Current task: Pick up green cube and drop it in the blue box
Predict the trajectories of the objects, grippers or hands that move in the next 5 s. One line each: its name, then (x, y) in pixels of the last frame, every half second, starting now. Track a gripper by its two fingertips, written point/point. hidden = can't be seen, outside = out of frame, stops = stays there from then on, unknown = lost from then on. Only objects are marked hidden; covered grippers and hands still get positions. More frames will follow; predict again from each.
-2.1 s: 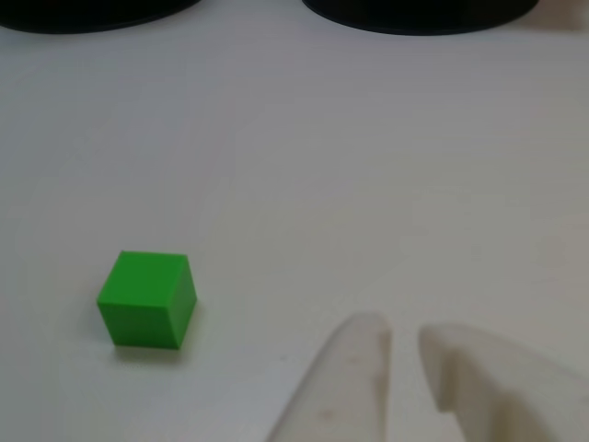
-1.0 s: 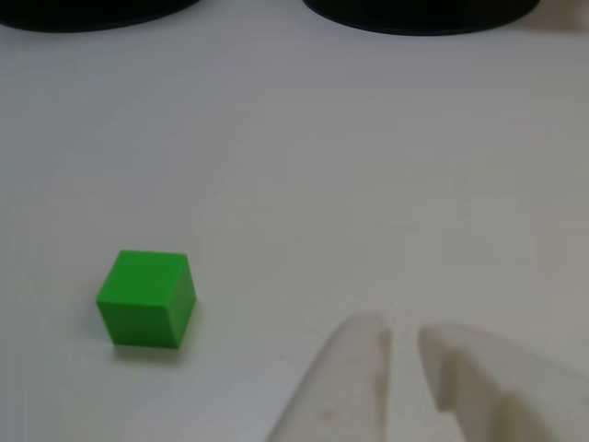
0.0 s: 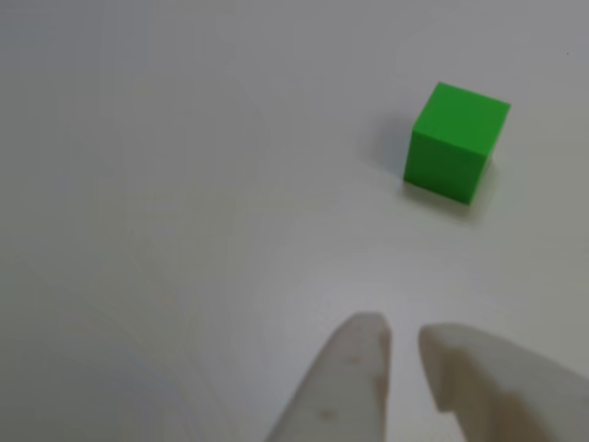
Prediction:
green cube: (456, 144) (436, 314) (443, 315) (458, 324) (486, 307) (498, 217) (520, 222) (521, 279) (502, 320) (525, 370) (526, 370)
white robot gripper: (374, 318)/(431, 330) (374, 318)/(431, 330) (374, 318)/(526, 322) (374, 318)/(587, 318) stops

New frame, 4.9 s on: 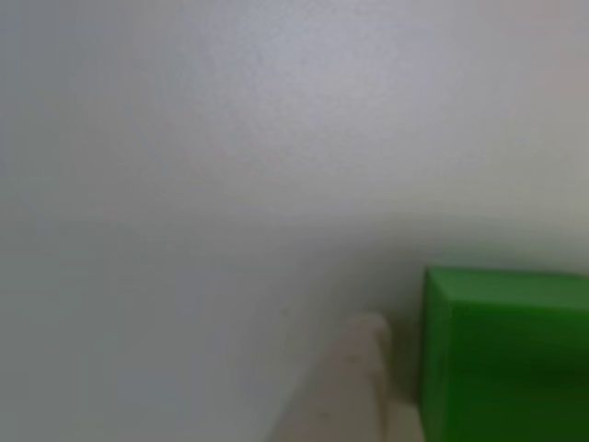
green cube: (526, 370) (526, 370) (480, 370) (481, 371) (481, 371) (481, 371) (481, 370) (481, 369) (481, 369) (481, 369) (385, 357)
white robot gripper: (374, 318)/(587, 318) (374, 318)/(587, 318) (374, 318)/(548, 320) (374, 318)/(548, 320) (374, 318)/(548, 320) (374, 318)/(548, 320) (374, 318)/(548, 320) (374, 318)/(548, 320) (374, 318)/(548, 320) (374, 318)/(548, 320) (374, 318)/(571, 319)

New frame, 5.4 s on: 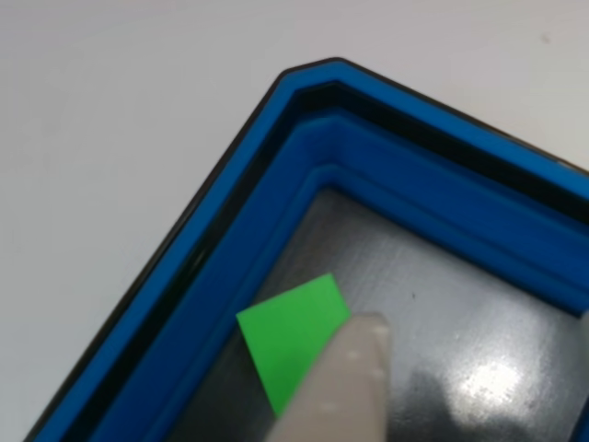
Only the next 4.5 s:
green cube: (307, 348) (302, 248) (324, 362) (370, 293) (415, 165) (434, 68) hidden hidden hidden hidden
white robot gripper: (374, 318)/(587, 318) (374, 318)/(587, 318) (374, 318)/(587, 318) (374, 318)/(587, 318) (374, 318)/(587, 318) (374, 318)/(587, 318) (374, 318)/(587, 318) (374, 318)/(587, 318) (374, 318)/(571, 319) (374, 318)/(479, 325)

